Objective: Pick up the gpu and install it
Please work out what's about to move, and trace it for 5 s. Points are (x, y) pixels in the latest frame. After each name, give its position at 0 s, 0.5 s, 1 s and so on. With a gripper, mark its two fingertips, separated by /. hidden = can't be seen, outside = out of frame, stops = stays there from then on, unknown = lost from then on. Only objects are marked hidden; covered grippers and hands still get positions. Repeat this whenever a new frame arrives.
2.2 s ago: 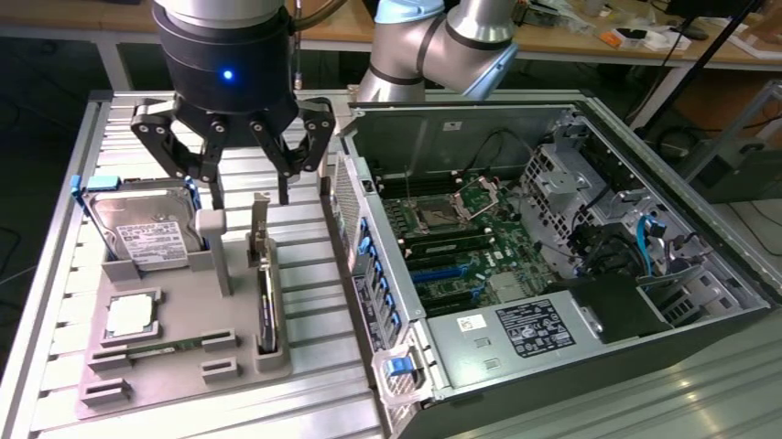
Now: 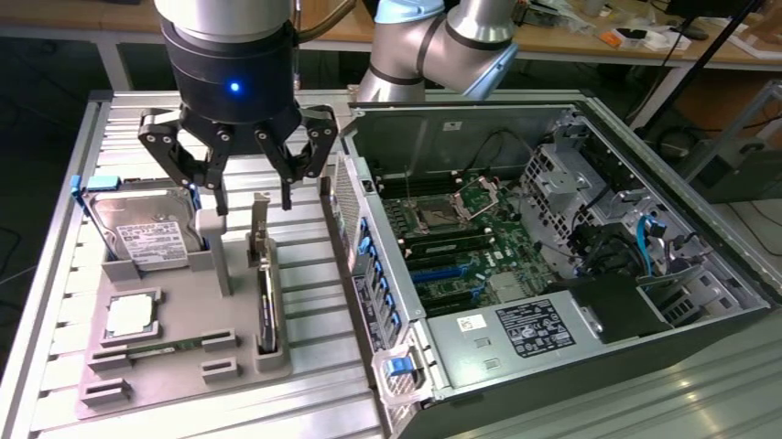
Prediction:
gripper: (284, 202)/(227, 206) (284, 202)/(228, 207) (284, 203)/(228, 208) (285, 205)/(229, 209) (285, 206)/(229, 211) (285, 207)/(230, 212) (285, 209)/(230, 214) (285, 214)/(231, 219) (286, 222)/(233, 227) (288, 232)/(237, 238) (289, 235)/(237, 242)

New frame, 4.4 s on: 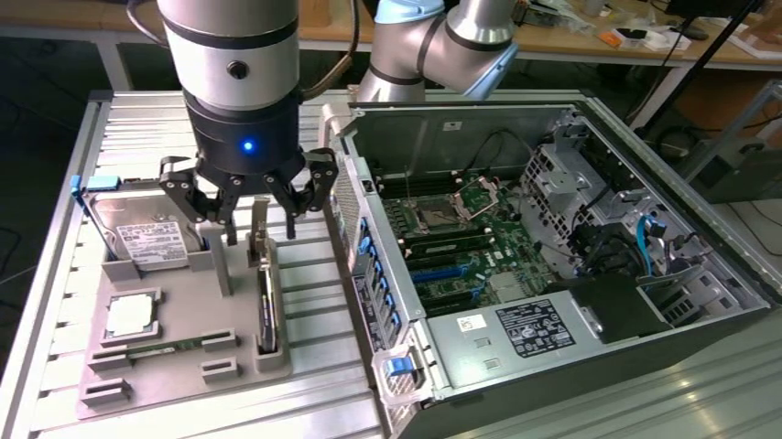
gripper: (288, 231)/(236, 237) (288, 235)/(237, 241) (289, 238)/(238, 244) (289, 239)/(238, 246) (289, 239)/(238, 246) (289, 240)/(238, 246) (290, 242)/(240, 248) (291, 245)/(241, 251) (291, 247)/(241, 253) stops

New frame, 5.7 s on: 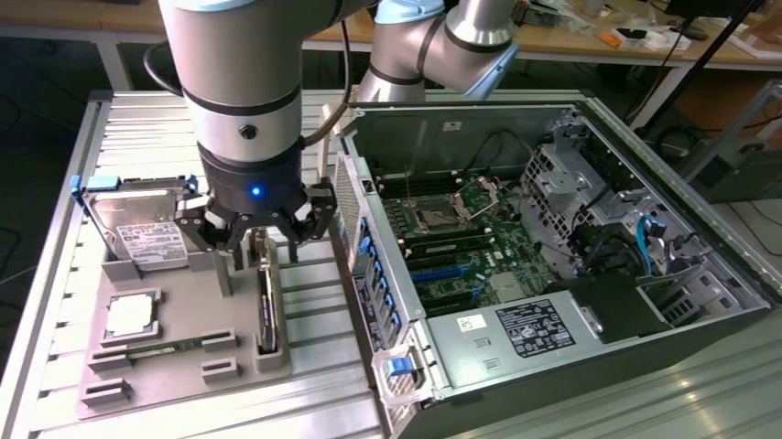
gripper: (291, 256)/(243, 262) (291, 258)/(243, 265) (291, 261)/(244, 268) (291, 263)/(244, 270) (291, 266)/(245, 272) (291, 269)/(245, 276) (291, 271)/(246, 278) (291, 274)/(246, 281) (290, 276)/(244, 282) stops

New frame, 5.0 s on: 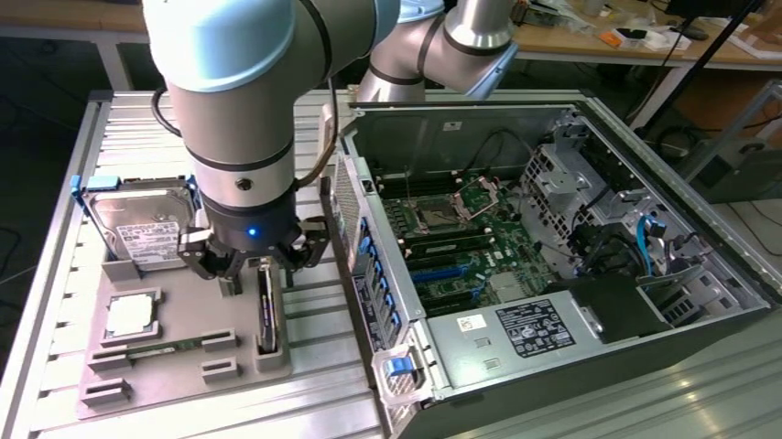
gripper: (288, 280)/(242, 287) (286, 282)/(241, 288) (285, 283)/(240, 289) (285, 284)/(240, 290) (287, 284)/(243, 290) (287, 284)/(243, 290) (279, 286)/(252, 290) stops

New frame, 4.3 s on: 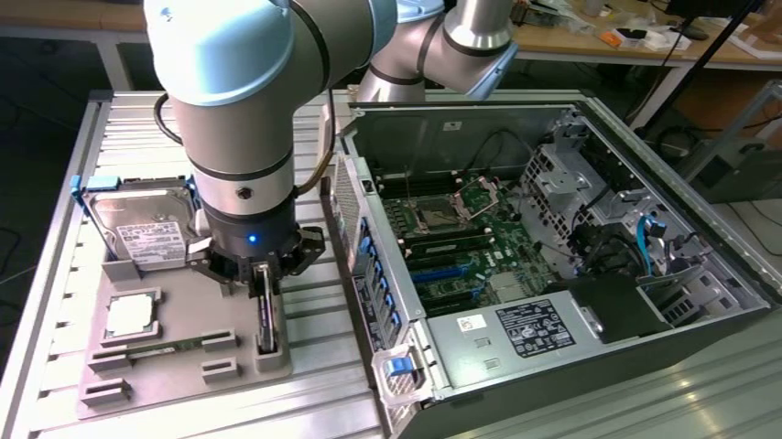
graphics card with metal bracket: (264, 280) (263, 280) (263, 280) (263, 278) (263, 277) (263, 275) (262, 273) (262, 270) (262, 266) stops
gripper: (275, 287)/(256, 289) (273, 287)/(258, 289) (273, 287)/(258, 289) (273, 286)/(258, 288) (273, 284)/(258, 286) (273, 282)/(257, 284) (272, 279)/(257, 281) (272, 276)/(256, 278) (272, 272)/(256, 274) (272, 267)/(255, 269) (271, 265)/(255, 267)

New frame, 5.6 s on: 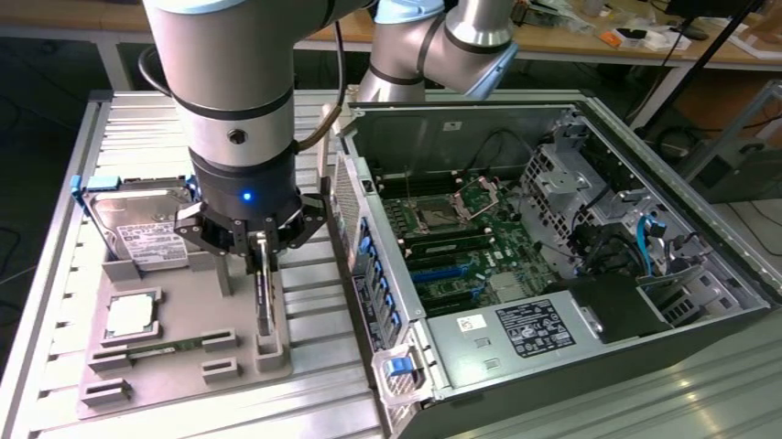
graphics card with metal bracket: (260, 259) (260, 258) (260, 257) (260, 255) (260, 253) (259, 250) (259, 247) (259, 243) (258, 239) (258, 235) (257, 231)
gripper: (271, 263)/(255, 265) (271, 263)/(255, 265) (271, 262)/(255, 264) (271, 261)/(254, 263) (271, 258)/(254, 260) (270, 255)/(253, 257) (270, 252)/(253, 254) (270, 248)/(252, 250) (269, 245)/(252, 247) (269, 242)/(251, 244) (269, 238)/(251, 240)

